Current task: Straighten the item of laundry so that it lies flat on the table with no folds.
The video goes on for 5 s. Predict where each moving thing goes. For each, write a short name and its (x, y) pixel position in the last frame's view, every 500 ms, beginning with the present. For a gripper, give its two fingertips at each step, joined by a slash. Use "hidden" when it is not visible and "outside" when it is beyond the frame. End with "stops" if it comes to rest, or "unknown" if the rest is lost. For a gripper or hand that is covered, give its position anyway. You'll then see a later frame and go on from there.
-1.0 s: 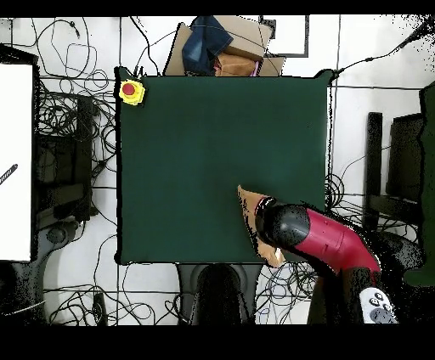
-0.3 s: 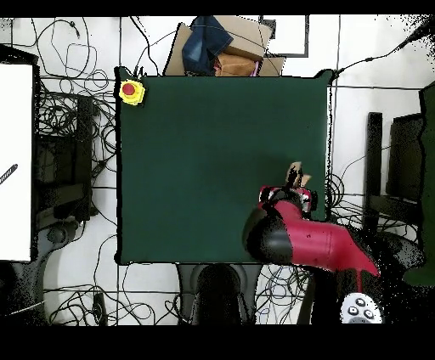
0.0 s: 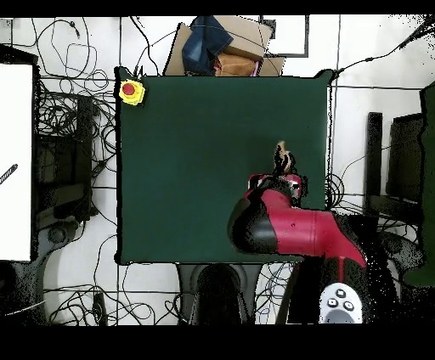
tan towel with white label: (284, 176) (273, 168) (264, 171) (258, 179) (254, 188) (247, 190) (240, 196) (238, 198) (237, 197) (233, 198) (228, 200)
gripper: (286, 169)/(286, 169) (272, 160)/(272, 160) (273, 169)/(273, 169) (264, 188)/(264, 188) (244, 188)/(244, 188) (238, 191)/(238, 191) (234, 206)/(234, 206) (231, 216)/(231, 216) (244, 220)/(244, 220) (230, 222)/(230, 222) (202, 225)/(202, 225)

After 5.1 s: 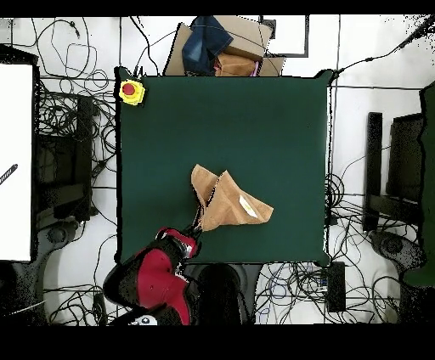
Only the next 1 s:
gripper: (197, 226)/(197, 226) (200, 223)/(211, 228) (199, 224)/(210, 230)

